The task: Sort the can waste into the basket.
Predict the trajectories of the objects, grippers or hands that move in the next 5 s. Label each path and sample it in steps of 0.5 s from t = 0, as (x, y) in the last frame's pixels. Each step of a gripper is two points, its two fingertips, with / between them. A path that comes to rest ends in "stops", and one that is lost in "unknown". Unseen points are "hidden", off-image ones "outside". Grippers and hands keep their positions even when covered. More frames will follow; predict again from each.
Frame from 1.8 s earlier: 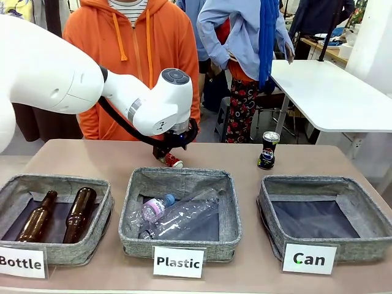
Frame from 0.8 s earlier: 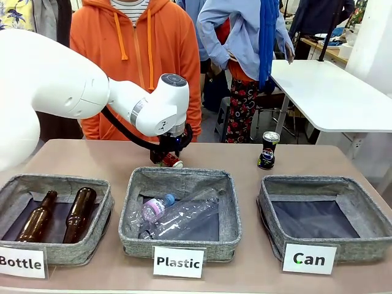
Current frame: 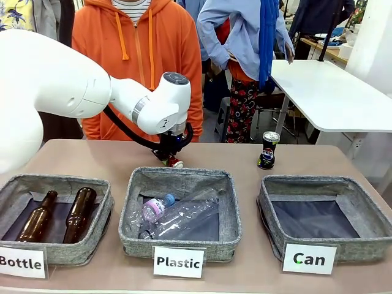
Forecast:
crushed red can: (171, 160) (175, 153) (167, 159) (151, 173) (127, 174) (140, 175) (215, 172) (302, 166) (319, 166) (313, 198) (311, 206)
robot's left gripper: (171, 161)/(166, 164) (176, 152)/(170, 155) (173, 155)/(165, 158) (155, 180)/(147, 183) (142, 170)/(137, 166) (132, 181)/(127, 178) (214, 176)/(211, 169) (318, 175)/(315, 167) (329, 179)/(319, 156) (332, 180)/(322, 159) (329, 182)/(314, 159)

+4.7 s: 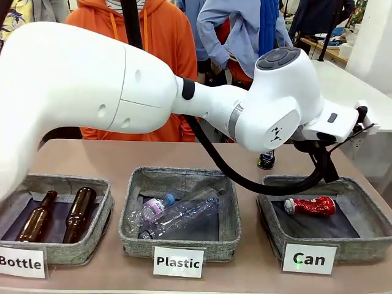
robot's left gripper: (332, 179)/(320, 156) (311, 175)/(295, 157) (197, 121)/(190, 119) (31, 146)/(51, 158) (59, 141)/(75, 151) stops
robot's right gripper: outside outside (391, 143)/(382, 120) (333, 150)/(323, 113) (335, 148)/(325, 110) (336, 148)/(326, 110) (333, 154)/(318, 138) (317, 156)/(303, 165) (315, 165)/(301, 174) (307, 120)/(307, 130) (300, 135)/(306, 143)

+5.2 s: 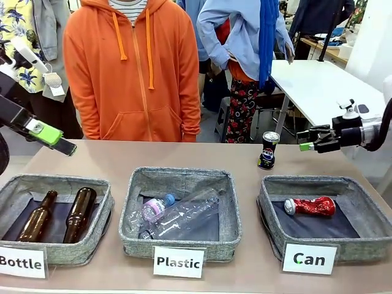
black Pepsi can: (268, 151) (268, 151) (268, 151) (268, 151) (268, 150) (268, 143) (287, 131) (328, 162) (333, 185) (298, 217) (291, 224)
robot's right gripper: (297, 137)/(300, 147) (286, 144)/(288, 157) (275, 147)/(276, 159) (268, 144)/(268, 155) (261, 147)/(261, 150) (260, 141)/(260, 145) (274, 121)/(276, 125) (320, 171)/(330, 177) (324, 175)/(349, 189) (322, 174)/(350, 190) (301, 146)/(318, 155)

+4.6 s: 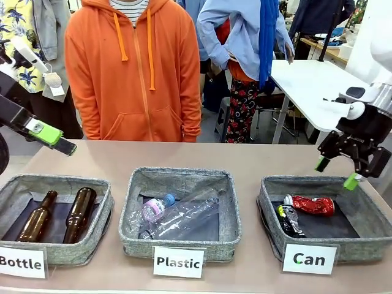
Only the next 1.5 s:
robot's right gripper: (320, 172)/(347, 188) (295, 136)/(310, 142) (256, 126)/(271, 113) (252, 136)/(267, 123)

